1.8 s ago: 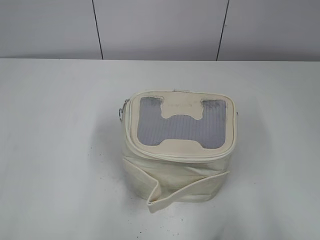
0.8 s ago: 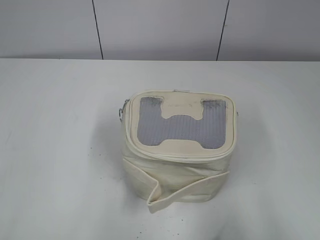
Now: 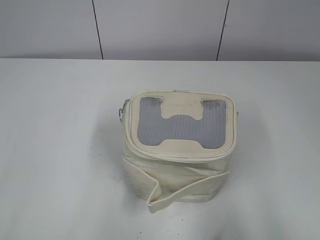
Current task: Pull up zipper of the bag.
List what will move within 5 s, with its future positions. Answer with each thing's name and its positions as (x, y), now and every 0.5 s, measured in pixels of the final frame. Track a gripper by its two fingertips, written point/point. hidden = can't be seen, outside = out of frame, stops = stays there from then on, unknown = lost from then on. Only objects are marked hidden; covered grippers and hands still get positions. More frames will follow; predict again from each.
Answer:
metal ring zipper pull: (122, 110) (122, 110) (122, 110) (122, 110) (122, 110) (122, 111) (121, 111) (118, 110) (119, 110) (120, 111) (119, 117)
robot's left gripper: outside outside outside (37, 92)/(47, 90) (65, 92)/(74, 90) (86, 102)/(96, 105) (93, 101)/(102, 110) (95, 96)/(106, 106) (105, 100)/(112, 118) (114, 110)/(119, 122) (113, 127)/(113, 127)
robot's right gripper: outside outside outside (214, 56)/(225, 46) (157, 79)/(166, 71) (155, 99)/(162, 92) (158, 98)/(160, 95) stops

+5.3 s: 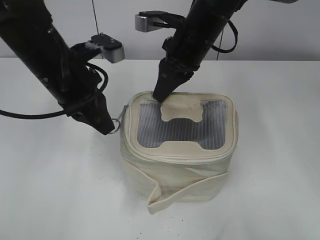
metal ring zipper pull: (117, 122) (154, 156) (194, 174) (205, 173) (187, 172) (174, 172) (172, 173) (176, 176) stops
robot's left gripper: (108, 130)/(108, 130) (118, 171)/(118, 171) (195, 193)/(195, 193) (210, 194)/(210, 194) (172, 184)/(172, 184) (146, 189)/(146, 189) (143, 154)/(166, 173) (132, 52)/(156, 68) (166, 59)/(184, 70) (196, 80)/(211, 89) (200, 95)/(211, 101)
robot's right gripper: (158, 98)/(159, 97) (159, 98)/(160, 97) (158, 98)/(159, 97) (157, 98)/(157, 97) (158, 98)/(159, 98) (158, 98)/(159, 98) (153, 96)/(165, 90) (194, 64)/(210, 58) (247, 72)/(267, 68) (269, 143)/(292, 140) (267, 157)/(288, 155)

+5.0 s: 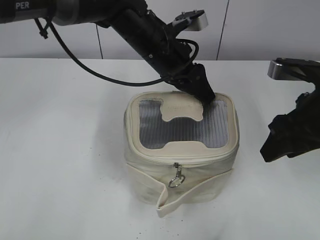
metal ring zipper pull: hidden hidden hidden hidden (239, 128) (245, 138) (255, 155) hidden (237, 160) stops
robot's left gripper: (200, 95)/(211, 101) (205, 101)/(206, 101) stops
robot's right gripper: (267, 157)/(288, 155) (251, 143)/(268, 138) (233, 148)/(248, 143) (225, 128)/(227, 127) (242, 138)/(243, 138) (253, 153)/(253, 153) (270, 178)/(270, 178) (203, 217)/(203, 217) (255, 188)/(269, 179) (263, 171)/(282, 160) (236, 175)/(256, 164)

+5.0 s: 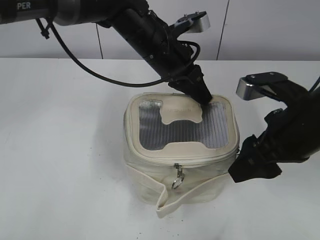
metal ring zipper pull: (178, 178) (178, 178) (177, 177) (175, 177) (167, 178) stops
metal ring zipper pull: (238, 160) (240, 158) (241, 162) (208, 178) (174, 178) (175, 179) (174, 179) (178, 179) stops
robot's left gripper: (206, 100)/(207, 101) (206, 100)/(207, 101) (206, 100)/(207, 101) (206, 101)/(207, 101) (206, 101)/(207, 102) (204, 99)/(207, 100) (159, 57)/(171, 64) outside outside outside outside
robot's right gripper: (235, 177)/(255, 166) (242, 171)/(242, 171) (252, 180)/(252, 180) (212, 202)/(212, 202) (174, 201)/(174, 200) (197, 189)/(216, 177) (266, 172)/(298, 151) outside outside stops

